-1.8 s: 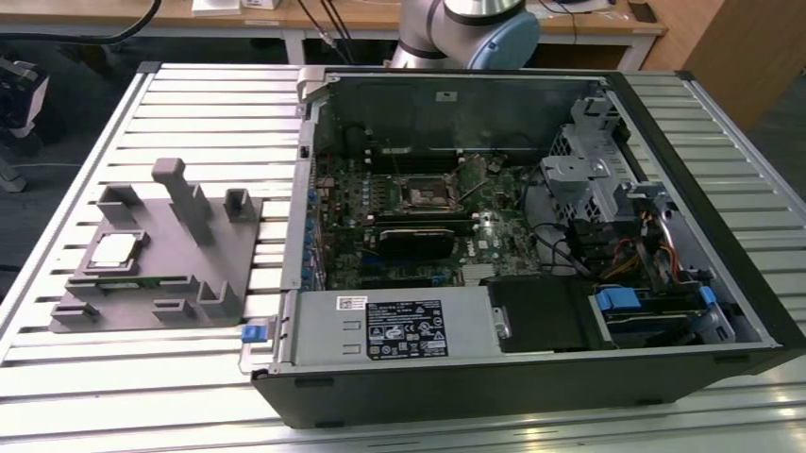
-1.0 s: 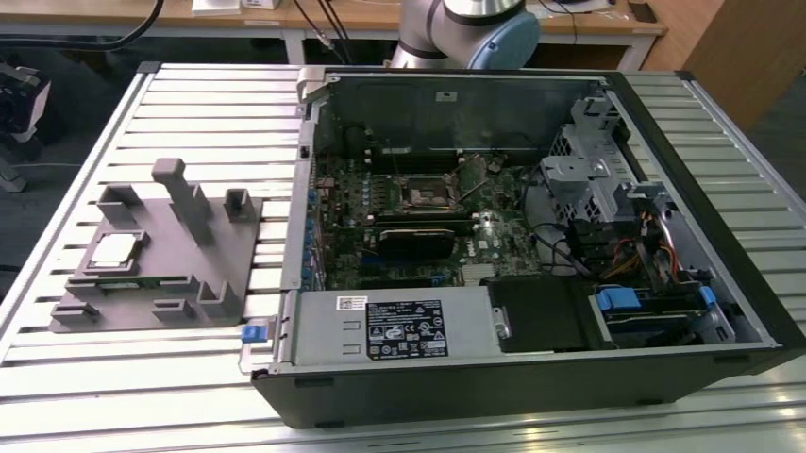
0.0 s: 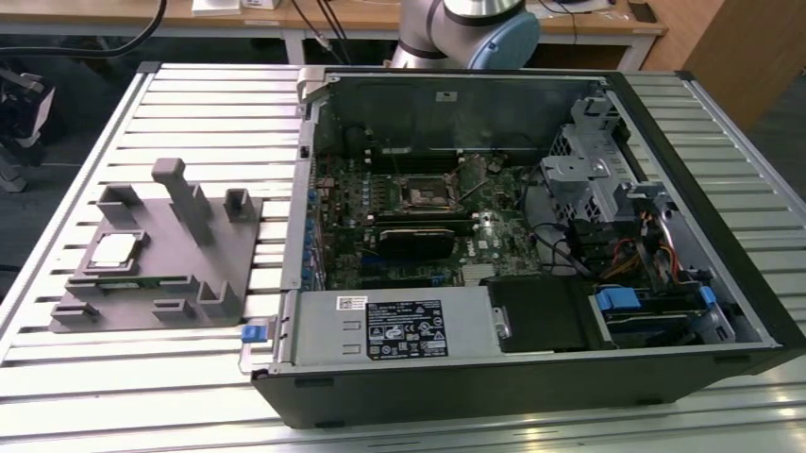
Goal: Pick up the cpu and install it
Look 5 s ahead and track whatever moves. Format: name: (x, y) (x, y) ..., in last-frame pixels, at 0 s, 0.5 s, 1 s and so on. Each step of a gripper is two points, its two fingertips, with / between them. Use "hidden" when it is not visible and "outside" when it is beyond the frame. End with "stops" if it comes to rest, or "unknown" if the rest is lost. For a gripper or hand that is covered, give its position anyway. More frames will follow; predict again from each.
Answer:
gripper: (50, 175)/(49, 175) (51, 177)/(51, 177) (53, 178)/(52, 178) (54, 180)/(53, 180) (55, 182)/(55, 182) (57, 184)/(56, 184) (59, 186)/(58, 186) (61, 188)/(60, 188) (62, 190)/(62, 190) (64, 192)/(63, 192) (70, 195)/(63, 195)

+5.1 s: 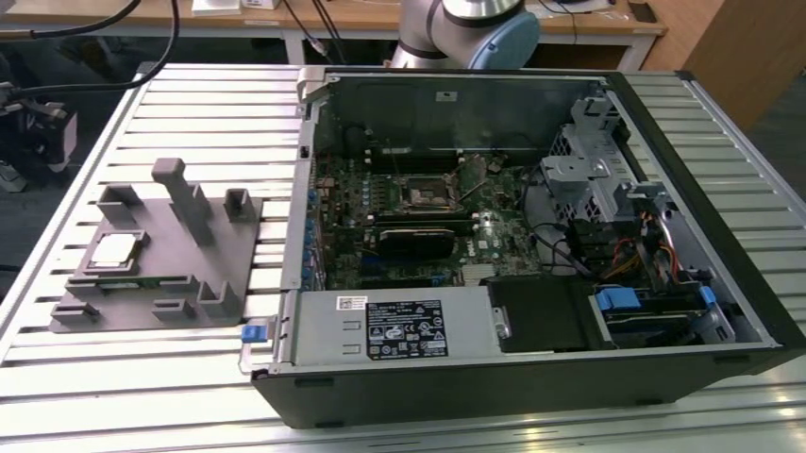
gripper: (73, 196)/(61, 196) (85, 200)/(56, 200) (98, 203)/(48, 203) (104, 205)/(45, 205) (107, 208)/(48, 208) (110, 212)/(52, 212) (114, 215)/(57, 215) (119, 216)/(62, 216) (121, 219)/(64, 219) (123, 221)/(68, 221) (125, 223)/(69, 223)

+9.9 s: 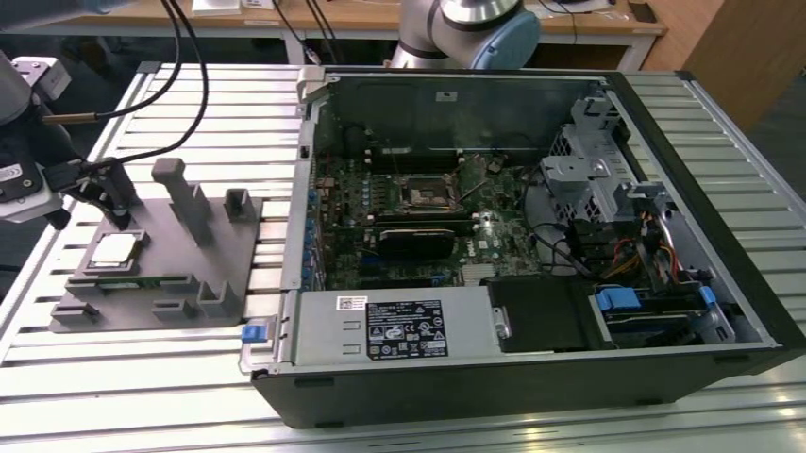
gripper: (132, 233)/(77, 233) (132, 236)/(78, 236) (132, 238)/(78, 238) (133, 239)/(79, 239) (134, 240)/(80, 240) (135, 242)/(82, 242) (138, 244)/(85, 244) (139, 247)/(87, 247) (139, 250)/(87, 249) (141, 252)/(89, 252) (145, 255)/(93, 254)

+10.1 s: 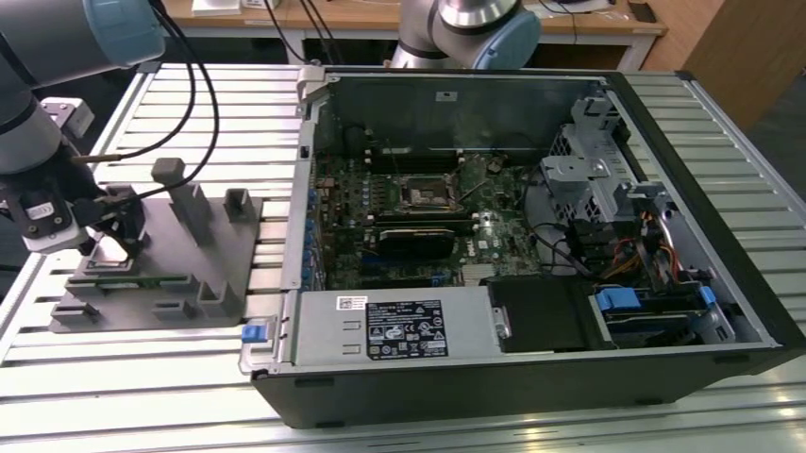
silver square CPU: (112, 249) (111, 249) (108, 247) (102, 240) (92, 230) (83, 222) (76, 214) (70, 209) (63, 202) (50, 189) (37, 175)
gripper: (140, 259)/(101, 258) (141, 259)/(101, 259) (138, 260)/(104, 259) (133, 254)/(99, 253) (124, 243)/(88, 242) (118, 235)/(81, 235) (112, 227)/(74, 227) (106, 221)/(67, 220) (101, 215)/(62, 214) (91, 202)/(50, 202) (80, 189)/(37, 188)

